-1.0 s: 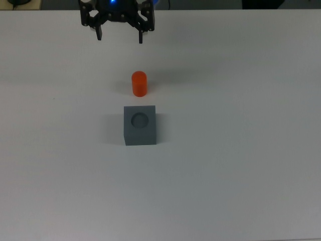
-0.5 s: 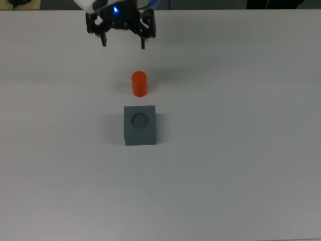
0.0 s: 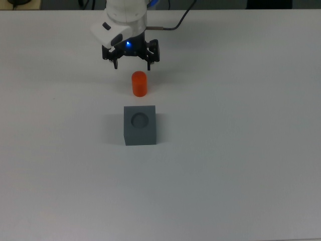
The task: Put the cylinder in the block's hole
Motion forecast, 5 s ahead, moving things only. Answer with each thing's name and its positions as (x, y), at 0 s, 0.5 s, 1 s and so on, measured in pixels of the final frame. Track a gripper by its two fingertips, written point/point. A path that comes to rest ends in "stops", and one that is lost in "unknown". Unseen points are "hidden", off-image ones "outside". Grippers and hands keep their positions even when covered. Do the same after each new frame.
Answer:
orange cylinder: (139, 84) (139, 84) (138, 84) (136, 70) (138, 81) (140, 100) (139, 111) (139, 115) stops
gripper: (119, 67)/(149, 68) (123, 77)/(151, 78) (130, 81)/(147, 81) (129, 68)/(145, 68) (130, 74)/(148, 74) (132, 100)/(150, 99) (131, 110)/(148, 109) (127, 111)/(150, 111) (117, 91)/(152, 92) (105, 31)/(144, 32) (105, 29)/(144, 31)

